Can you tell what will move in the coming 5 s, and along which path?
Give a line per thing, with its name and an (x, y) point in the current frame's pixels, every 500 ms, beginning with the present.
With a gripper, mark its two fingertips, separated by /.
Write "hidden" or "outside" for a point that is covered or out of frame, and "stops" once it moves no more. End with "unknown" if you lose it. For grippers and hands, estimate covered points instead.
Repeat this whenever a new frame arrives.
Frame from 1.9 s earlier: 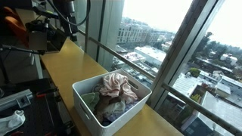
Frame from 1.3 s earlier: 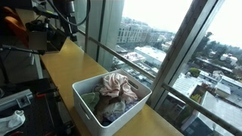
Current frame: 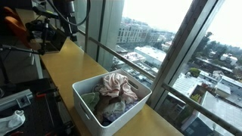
pale pink cloth: (118, 88) (118, 88) (118, 88) (118, 88) (118, 88) (118, 88) (118, 88) (118, 88) (118, 89) (120, 93) (119, 80)
gripper: (75, 41)/(69, 37) (75, 41)/(69, 37) (75, 41)/(69, 37) (75, 41)/(69, 37) (75, 41)/(69, 37) (82, 45)/(75, 41) (106, 63)/(97, 58) (115, 76)/(105, 71) (119, 86)/(108, 82) (119, 93)/(113, 89) (121, 86)/(119, 85)

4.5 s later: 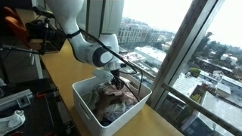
pale pink cloth: (120, 93) (119, 79) (118, 64) (116, 50) (100, 51) (84, 53) (84, 61) (84, 69) (84, 75) stops
gripper: (119, 92)/(113, 90) (121, 85)/(120, 84) (129, 62)/(127, 61) (116, 33)/(115, 32) (91, 20)/(89, 19) (84, 39)/(83, 38) (85, 65)/(84, 64) (89, 71)/(88, 70) (85, 75)/(84, 74) (93, 72)/(88, 68) (111, 70)/(105, 63)

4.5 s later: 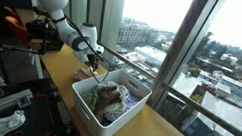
brown plush animal: (105, 101) (105, 101) (105, 101) (105, 101) (105, 102) (105, 103) (106, 98) (108, 83) (108, 60) (105, 40) (94, 41)
white cloth: (114, 100) (114, 100) (114, 100) (114, 100) (114, 101) (114, 102) (115, 99) (117, 88) (117, 69) (113, 48) (102, 49)
gripper: (94, 71)/(89, 67) (112, 70)/(106, 63) (119, 80)/(113, 72) (119, 91)/(112, 83) (118, 98)/(112, 91) (115, 97)/(113, 95) (117, 91)/(115, 89) (125, 70)/(123, 68) (118, 50)/(116, 49) (118, 26)/(116, 26) (104, 30)/(102, 29)

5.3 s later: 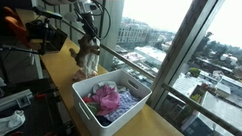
brown plush animal: (84, 51) (81, 67) (81, 71) (81, 73) stops
white cloth: (92, 57) (90, 69) (91, 71) (92, 73) stops
gripper: (95, 42)/(93, 41) (90, 58)/(89, 57) (89, 64)/(87, 63) (90, 68)/(88, 66) (93, 69)/(89, 66) (101, 67)/(94, 62) (110, 66)/(103, 61) (125, 68)/(117, 63) (126, 84)/(119, 77) (122, 99)/(115, 90) (119, 108)/(113, 98)

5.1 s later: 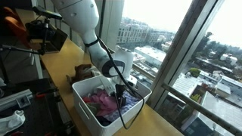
bright pink cloth: (105, 102) (105, 103) (106, 103) (105, 91) (103, 76) (104, 67) (108, 47) (96, 36) (84, 18) (78, 30) (72, 41)
purple patterned cloth: (123, 105) (123, 105) (123, 104) (121, 95) (117, 85) (115, 77) (119, 60) (109, 50) (99, 33) (92, 41) (86, 50)
white plastic basket: (111, 104) (111, 104) (111, 104) (109, 101) (106, 98) (105, 96) stops
gripper: (119, 108)/(113, 99) (119, 108)/(115, 102) (118, 105)/(117, 103) (118, 92)/(118, 92) (113, 71)/(113, 71) (113, 63)/(113, 63) (119, 42)/(119, 42) (106, 32)/(106, 32) (96, 12)/(96, 12) (86, 6)/(86, 6) (82, 34)/(82, 34)

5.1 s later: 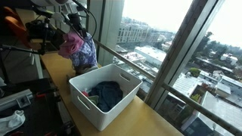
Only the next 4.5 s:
bright pink cloth: (71, 45) (77, 52) (82, 58) (80, 61) (75, 64) stops
purple patterned cloth: (84, 52) (88, 57) (92, 62) (91, 63) (88, 64) stops
gripper: (83, 40)/(83, 40) (89, 53)/(89, 53) (94, 57)/(94, 57) (91, 60)/(91, 60) (83, 61)/(81, 59) (92, 58)/(87, 53) (105, 52)/(98, 47) (116, 55)/(108, 49) (127, 69)/(118, 63) (120, 93)/(113, 85)

